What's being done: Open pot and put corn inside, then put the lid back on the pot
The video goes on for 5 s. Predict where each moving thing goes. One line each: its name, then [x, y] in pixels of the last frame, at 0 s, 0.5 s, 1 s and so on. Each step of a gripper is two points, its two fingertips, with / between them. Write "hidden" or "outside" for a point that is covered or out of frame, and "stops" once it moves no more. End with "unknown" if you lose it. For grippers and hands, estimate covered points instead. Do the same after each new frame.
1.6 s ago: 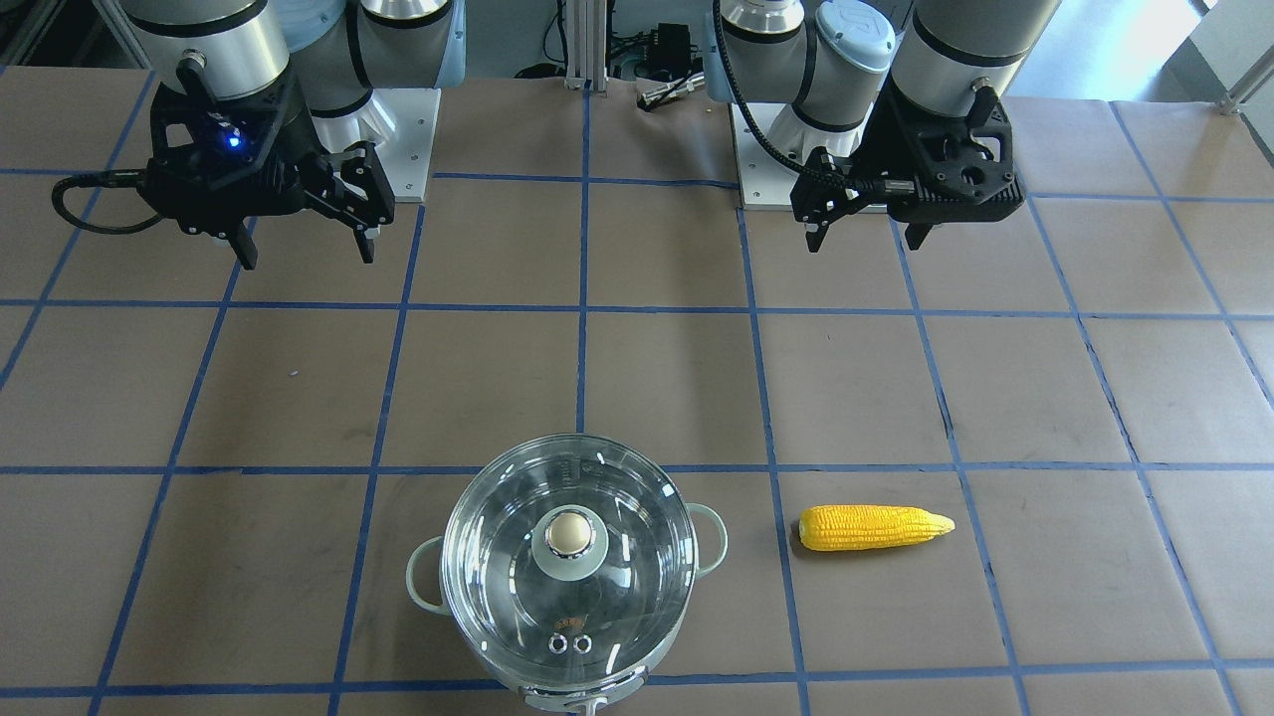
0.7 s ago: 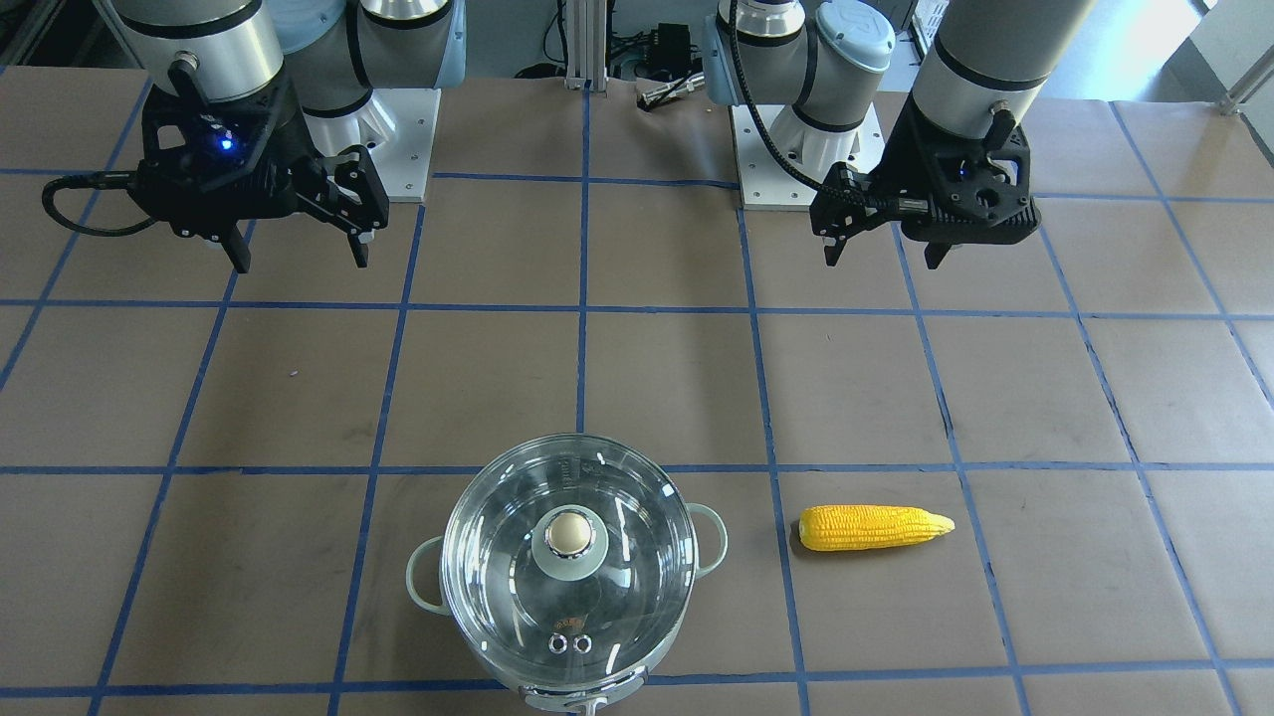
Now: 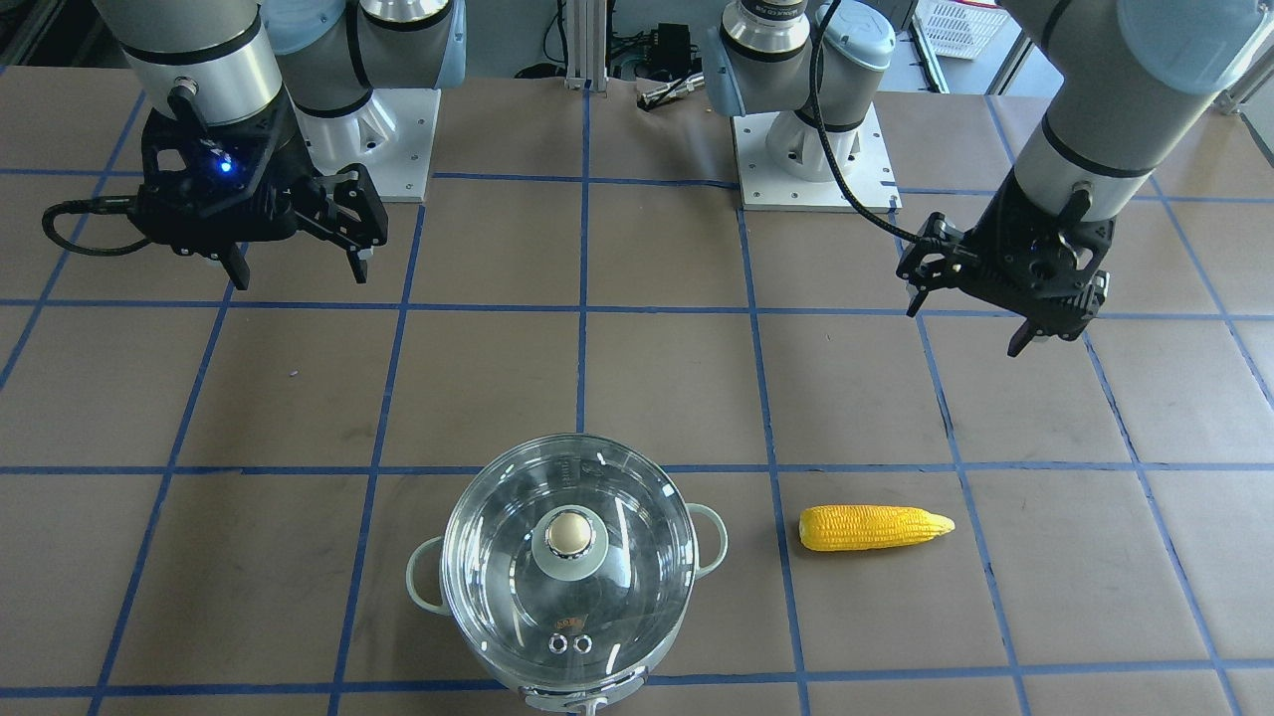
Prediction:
robot's left gripper: [1006, 346]/[914, 312] [991, 443]/[917, 384] [954, 503]/[904, 432] [935, 543]/[898, 470] [913, 555]/[886, 482] [902, 556]/[878, 485] [896, 557]/[872, 487] [889, 549]/[871, 497] [892, 541]/[879, 508] [911, 532]/[898, 505] [914, 531]/[902, 505]
robot's right gripper: [363, 284]/[254, 289] [364, 355]/[249, 366] [504, 500]/[395, 512] [576, 537]/[477, 536] [608, 536]/[515, 535] [600, 538]/[539, 538] [602, 537]/[545, 537] [612, 542]/[546, 542] [607, 558]/[544, 559] stops

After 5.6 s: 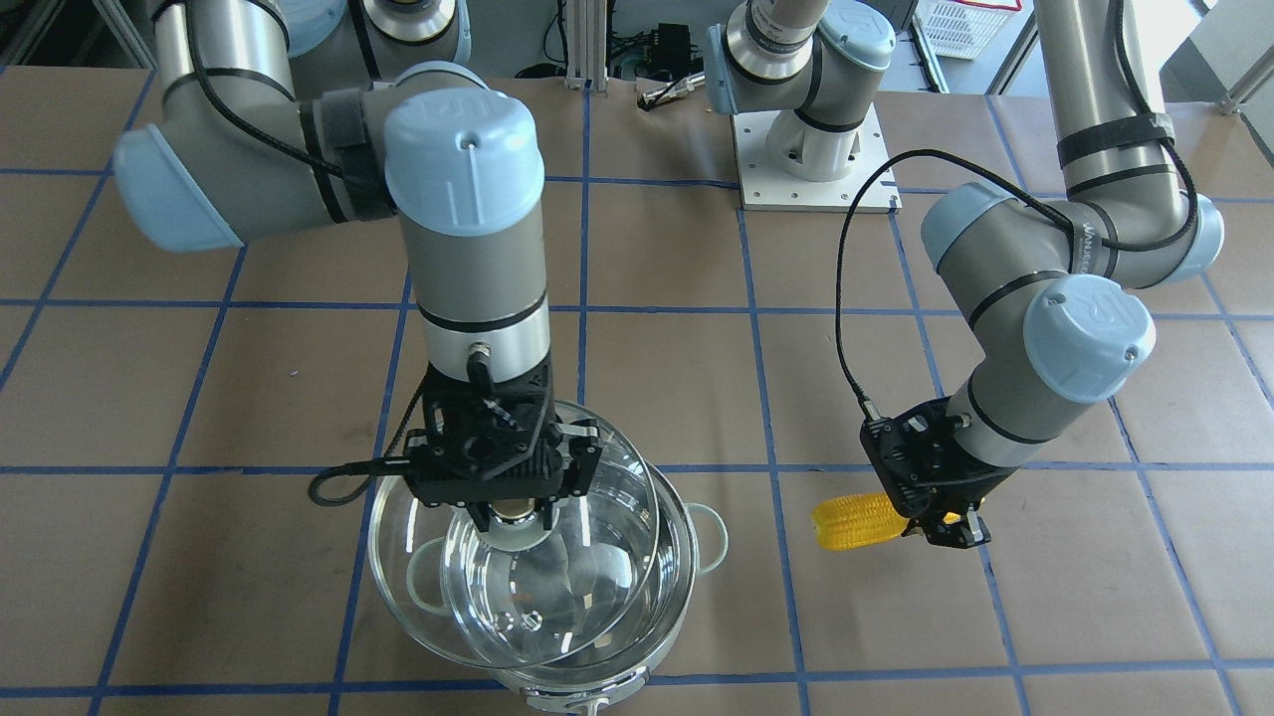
glass pot lid with knob: [514, 535] [447, 443] [381, 350] [321, 267] [323, 275] [324, 280] [322, 285] [321, 300] [352, 356] [473, 464] [540, 523]
yellow corn cob: [888, 517] [793, 513] [699, 509] [612, 508] [595, 535] [582, 565] [575, 588] stops
robot's left gripper: [910, 528]/[896, 503] [843, 544]/[826, 518] [725, 546]/[710, 521] [627, 530]/[619, 506] [607, 561]/[602, 536] [597, 576]/[591, 548] [610, 584]/[592, 512] [706, 543]/[668, 468] [875, 504]/[789, 439] [891, 403]/[790, 380] [923, 298]/[825, 302]
robot's right gripper: [554, 530]/[497, 533] [385, 393]/[320, 396] [344, 277]/[284, 279] [351, 265]/[292, 266] [354, 276]/[295, 277] [354, 277]/[294, 278] [353, 275]/[294, 277] [351, 292]/[291, 294] [383, 394]/[322, 395] [534, 496]/[479, 496] [581, 522]/[529, 523]

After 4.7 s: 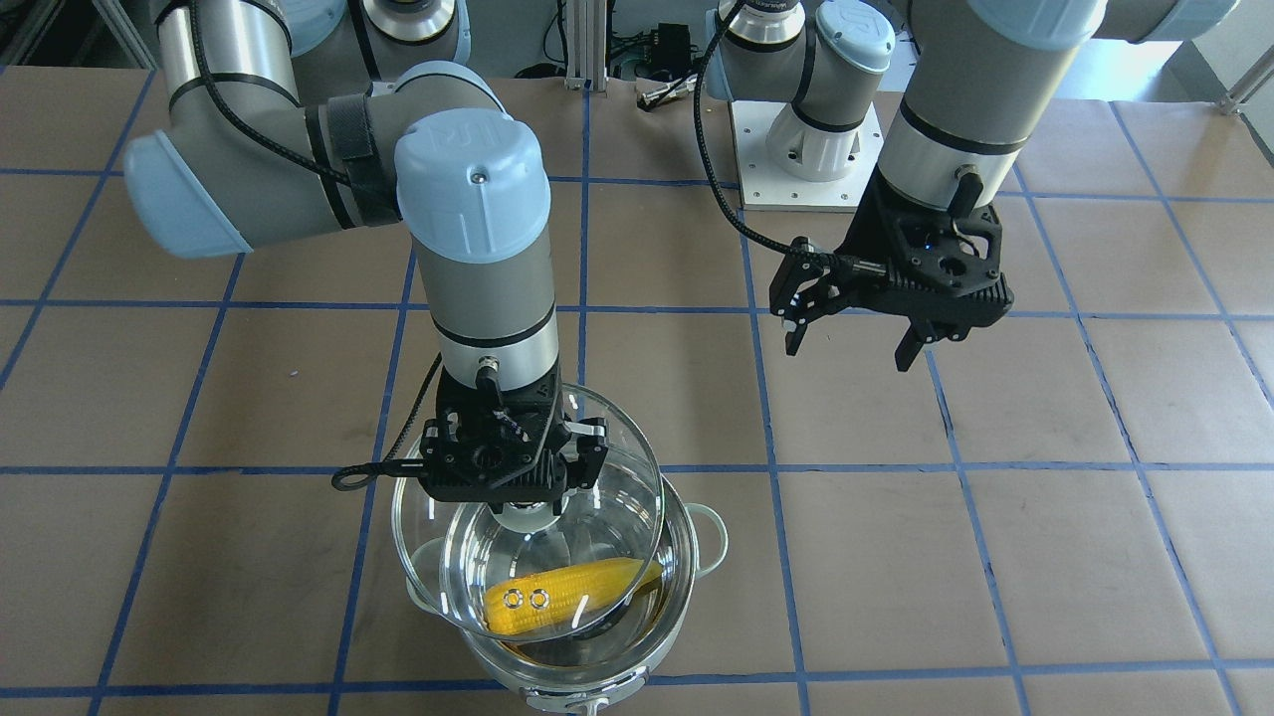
glass pot lid with knob: [528, 513] [551, 531] [563, 542] [566, 549] stops
robot's left gripper: [901, 340]/[802, 332] [923, 292]/[827, 298] [871, 294]/[781, 292] [859, 286]/[769, 281] [866, 278]/[777, 275] [868, 279]/[780, 277] [880, 280]/[791, 280] stops
robot's right gripper: [564, 514]/[510, 514] [586, 532]/[535, 532] [592, 547]/[542, 548] [595, 553]/[544, 555] [596, 557]/[545, 559] [596, 559]/[545, 560] [596, 560]/[546, 562] [596, 559]/[545, 561] [596, 559]/[546, 561] [611, 542]/[516, 548] [504, 441]/[396, 444]

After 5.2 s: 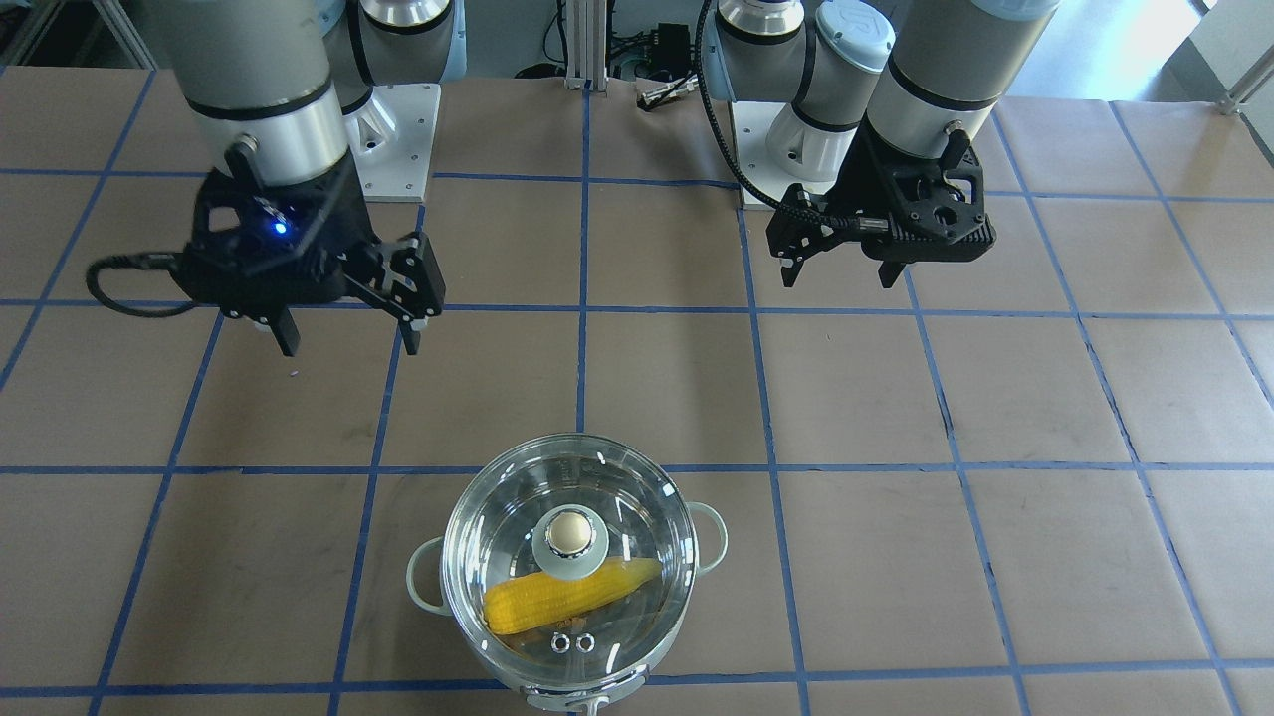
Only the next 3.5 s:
robot's right gripper: [419, 356]/[308, 357] [378, 254]/[271, 252] [376, 251]/[268, 252] [377, 251]/[269, 253] [370, 252]/[261, 253] [349, 257]/[240, 254] [323, 260]/[215, 254] [325, 261]/[217, 256]

